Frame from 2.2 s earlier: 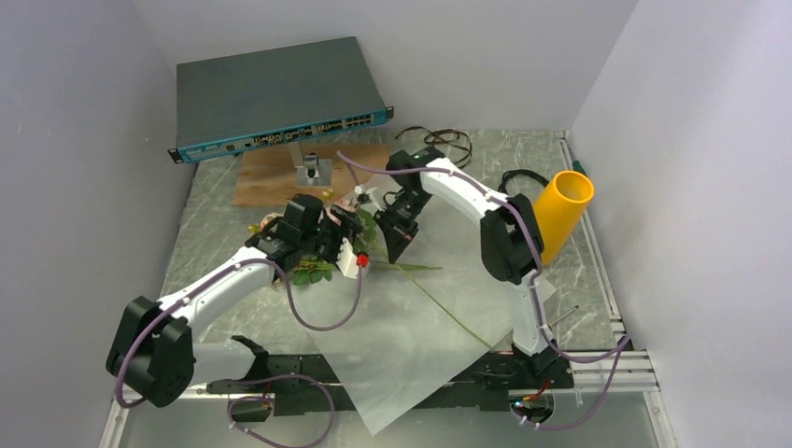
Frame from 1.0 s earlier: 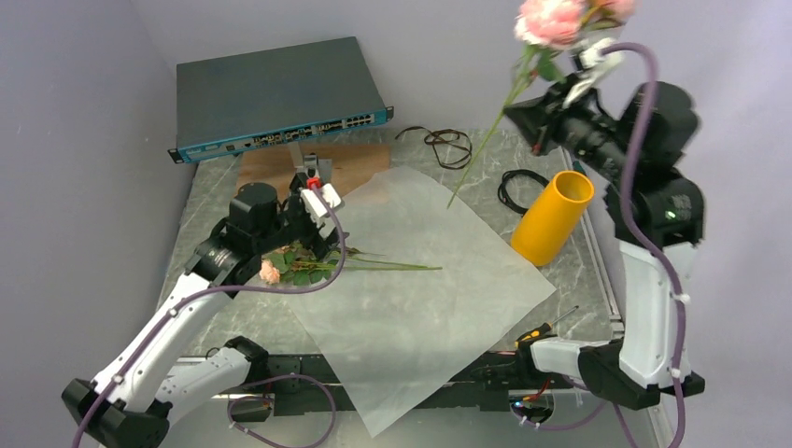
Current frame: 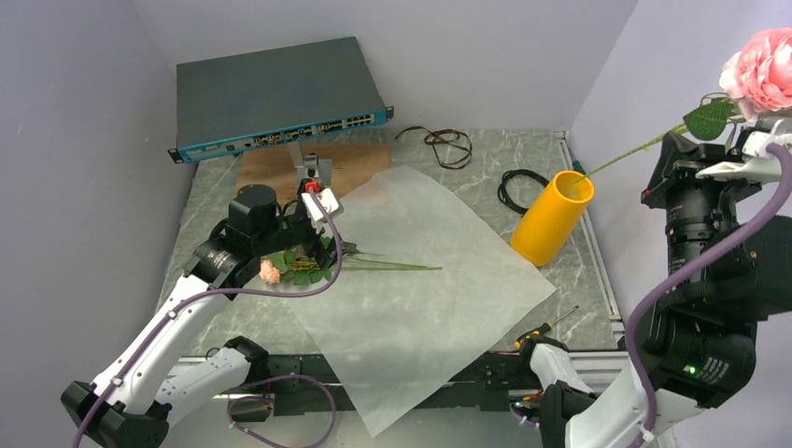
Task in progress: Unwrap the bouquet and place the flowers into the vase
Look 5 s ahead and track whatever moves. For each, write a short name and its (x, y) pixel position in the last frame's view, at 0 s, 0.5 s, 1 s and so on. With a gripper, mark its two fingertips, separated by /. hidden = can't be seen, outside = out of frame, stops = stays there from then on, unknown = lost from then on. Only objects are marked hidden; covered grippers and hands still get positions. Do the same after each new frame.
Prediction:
pink rose stem: (724, 109) (690, 96) (637, 114) (628, 123) stops
peach rose stem with reddish leaves: (316, 248) (316, 248) (316, 248) (316, 248) (316, 248) (316, 248) (316, 248) (316, 248) (314, 241) (312, 235) (310, 228)
robot's left gripper: (337, 208)/(356, 244) (338, 207)/(356, 243) (342, 208)/(360, 241) (336, 208)/(357, 237) (318, 204)/(345, 224) (281, 219)/(309, 219) (241, 233)/(266, 218) (234, 239)/(257, 220) stops
robot's right gripper: (673, 131)/(674, 131) (652, 117)/(653, 118) (596, 153)/(596, 153) (571, 160)/(604, 166) (559, 170)/(595, 171) (450, 183)/(471, 164) (367, 245)/(372, 224) (337, 254)/(341, 238) (330, 258)/(333, 245) (337, 258)/(337, 254) (332, 244)/(332, 243)

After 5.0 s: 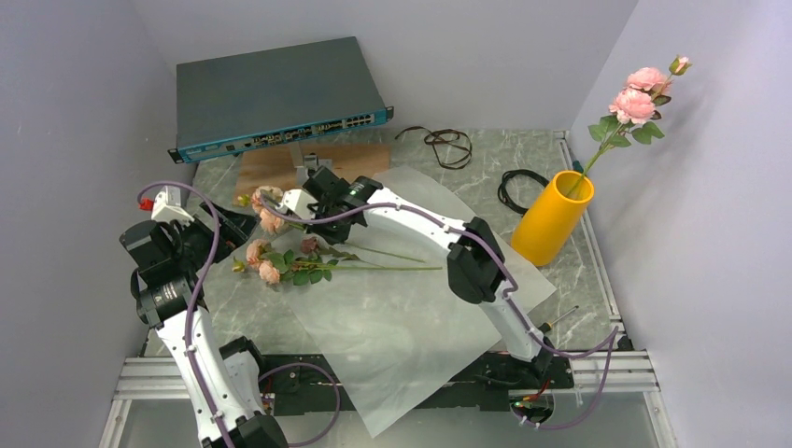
peach rose stem with reddish leaves: (309, 228) (374, 181) (439, 135) (537, 79) (694, 65) (711, 57) (679, 90) (645, 124) (627, 144) (625, 152) (622, 158)
robot's left gripper: (235, 232)/(257, 216) (240, 226)/(261, 213) (276, 231)/(296, 223) (309, 228)/(330, 231) (315, 223)/(336, 227) (315, 221)/(336, 225) (315, 220)/(336, 226) (314, 222)/(336, 227) (314, 224)/(336, 230) (314, 225)/(335, 232) (309, 231)/(331, 238)
robot's right gripper: (331, 242)/(331, 241) (354, 224)/(354, 223) (394, 211)/(395, 209) (512, 134)/(513, 133) (636, 100)/(638, 100) (660, 89)/(662, 89) (608, 136)/(609, 136) (584, 165)/(588, 166) (563, 180)/(592, 189) (549, 204)/(588, 214) (505, 232)/(537, 225)

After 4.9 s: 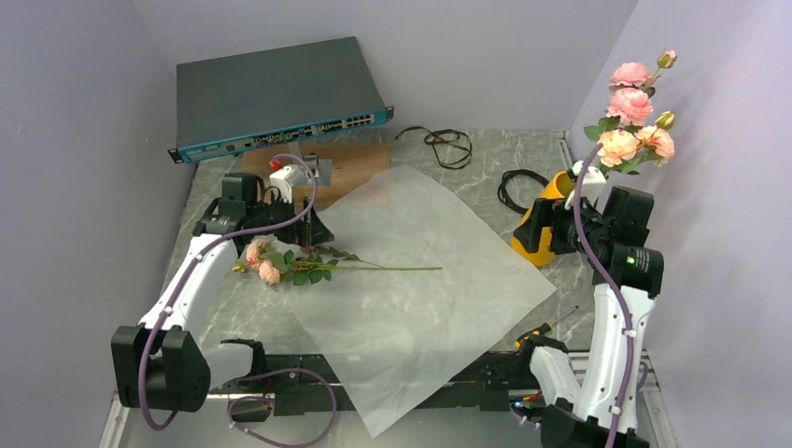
peach rose stem with green leaves: (316, 265) (316, 265) (316, 265) (315, 264) (313, 263) (312, 262) (309, 257) (327, 204) (406, 122) (534, 61) (662, 34)
robot's left gripper: (311, 229)/(333, 236) (264, 238)/(290, 231) (240, 250)/(261, 229) (236, 261)/(249, 230) (232, 257)/(245, 226) (233, 258)/(246, 227) (233, 254)/(245, 223) (234, 248)/(245, 217) (246, 247)/(255, 217) (285, 243)/(304, 225) (304, 242)/(326, 233)
robot's right gripper: (515, 231)/(549, 228) (437, 233)/(458, 210) (361, 246)/(366, 221) (334, 270)/(336, 251) (327, 273)/(328, 259) (329, 272)/(329, 268) (320, 260)/(320, 259) (344, 231)/(345, 231) (395, 156)/(396, 155) (551, 91)/(552, 91) (657, 67)/(659, 67)

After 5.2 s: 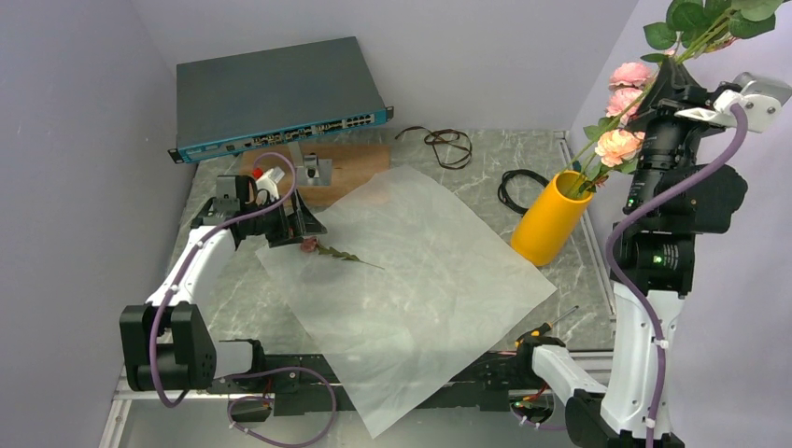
peach rose stem with green leaves: (708, 25) (672, 40) (640, 70) (612, 109) (616, 132) (619, 154) (622, 173) stops
robot's left gripper: (303, 238)/(326, 230) (307, 230)/(330, 223) (307, 224)/(330, 217) (306, 222)/(329, 216) (306, 222)/(330, 216) (307, 223)/(330, 217) (308, 225)/(330, 222) (291, 234)/(310, 219) (275, 252)/(290, 227) (268, 255)/(282, 228) (268, 256)/(282, 230)
robot's right gripper: (673, 58)/(674, 58) (645, 81)/(646, 81) (613, 109)/(614, 109) (581, 158)/(583, 159) (565, 182)/(592, 190) (532, 216)/(569, 216) (495, 247)/(522, 231) (444, 238)/(456, 217) (361, 243)/(364, 229) (337, 255)/(341, 244) (332, 255)/(335, 244)

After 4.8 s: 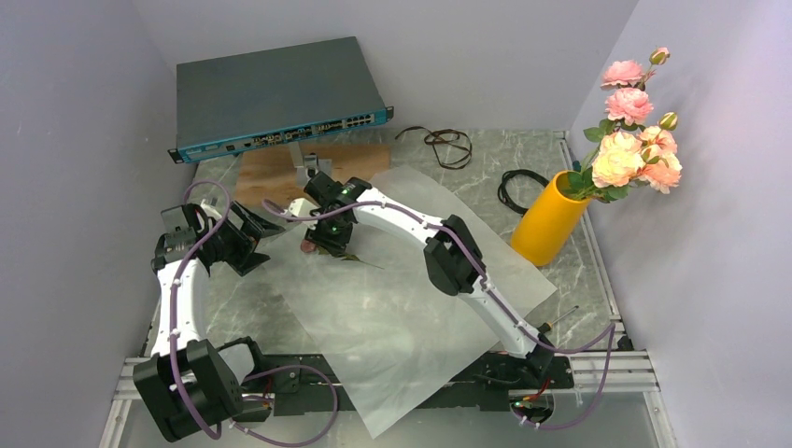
small dusky rose: (334, 252) (334, 252) (340, 254) (394, 179) (478, 122) (570, 106) (580, 109) (589, 118) hidden hidden (573, 144)
robot's left gripper: (268, 255)/(282, 229) (268, 257)/(283, 230) (268, 258)/(283, 231) (270, 258)/(284, 232) (279, 254)/(293, 229) (283, 249)/(299, 225) stops
robot's right gripper: (334, 256)/(337, 245) (330, 255)/(333, 247) (338, 254)/(338, 254) (358, 192)/(358, 191) (486, 114)/(487, 114) (581, 111)/(582, 111) (580, 113)/(580, 113) (589, 121)/(589, 121) (584, 142)/(585, 142) (572, 157)/(594, 163) (550, 159)/(591, 167)

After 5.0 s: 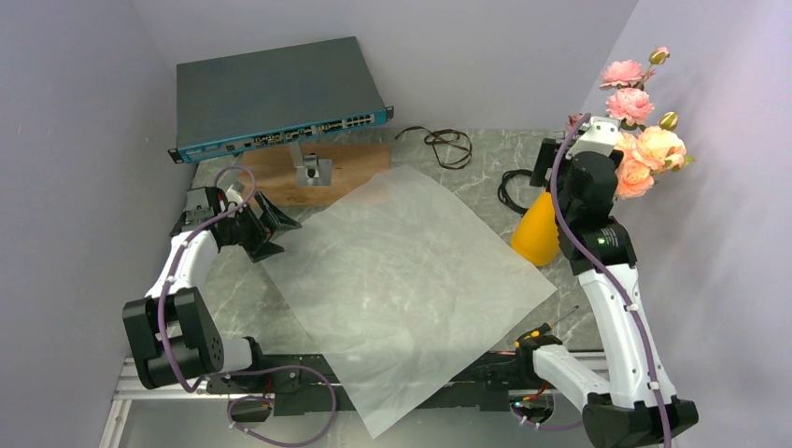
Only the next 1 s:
robot's left gripper: (283, 248)/(300, 225) (277, 242)/(297, 225) (275, 234)/(301, 231)
robot's right gripper: (548, 160)/(589, 167) (503, 181)/(545, 172) (476, 210)/(511, 191)

